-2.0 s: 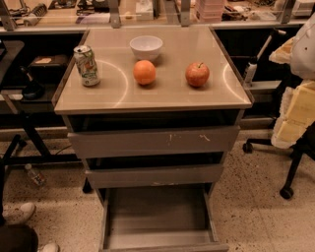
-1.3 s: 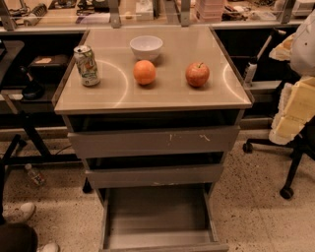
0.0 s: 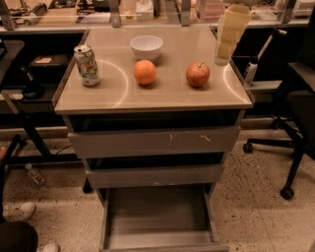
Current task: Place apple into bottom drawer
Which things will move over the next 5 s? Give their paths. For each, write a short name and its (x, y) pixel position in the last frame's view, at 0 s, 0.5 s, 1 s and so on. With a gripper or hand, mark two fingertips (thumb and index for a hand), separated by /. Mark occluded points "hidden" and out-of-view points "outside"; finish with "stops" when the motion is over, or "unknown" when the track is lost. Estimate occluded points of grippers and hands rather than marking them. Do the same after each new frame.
robot gripper: (220, 62)/(220, 4) (211, 62)/(212, 12) (202, 62)/(204, 21) (196, 67)/(198, 30) (193, 73)/(195, 39) (194, 82)/(196, 51) (197, 90)/(198, 59) (197, 89)/(198, 62) (197, 89)/(197, 66) stops
human hand: (3, 148)/(0, 150) (23, 146)/(17, 147) (43, 143)/(34, 144) (18, 130)/(10, 134) (17, 128)/(10, 135) (27, 135)/(18, 140) (31, 142)/(21, 144) outside outside outside outside

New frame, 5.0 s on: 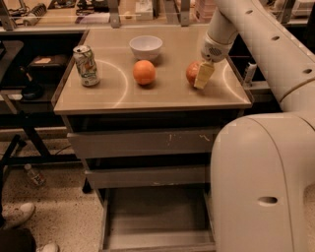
red apple: (198, 74) (212, 73) (224, 74) (224, 88) (228, 91) (226, 127) (219, 156) (213, 162) (196, 180) (190, 189) (182, 201)
robot gripper: (198, 87)/(199, 67) (211, 88)/(210, 67) (221, 93)/(220, 69) (221, 106)/(220, 82) (224, 111)/(223, 86) (221, 146)/(220, 122) (215, 176)/(214, 153) (209, 181)/(208, 159) (190, 196)/(191, 177) (185, 203)/(185, 185) (176, 215)/(177, 197)
human hand: outside outside outside outside outside (12, 173)/(3, 174) outside (12, 164)/(4, 166) (22, 169)/(12, 170) (8, 161)/(3, 164) (13, 160)/(4, 162)

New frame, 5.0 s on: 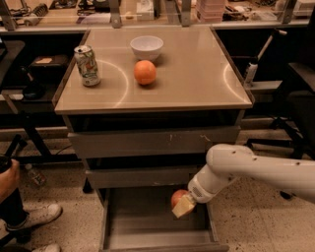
red apple: (182, 201) (175, 217) (171, 223) (167, 225) (164, 228) (164, 229) (161, 230) (159, 228) (159, 229) stops
robot gripper: (176, 215)/(177, 197) (169, 228)/(170, 212) (165, 233)/(166, 218) (162, 234)/(163, 220) (158, 234)/(159, 222) (158, 235)/(159, 223) (155, 236)/(156, 224) (154, 234)/(155, 223) (153, 234)/(154, 224) (153, 236)/(154, 226) (153, 237)/(154, 226)
human hand: (13, 160)/(4, 162) outside outside (9, 157)/(1, 159) (6, 155)/(0, 158) outside (2, 143)/(0, 147) (7, 151)/(0, 154) outside outside outside

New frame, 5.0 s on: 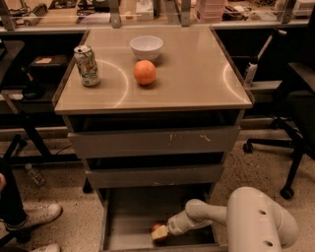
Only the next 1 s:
robot gripper: (153, 237)/(154, 226) (152, 237)/(153, 225) (147, 237)/(149, 222)

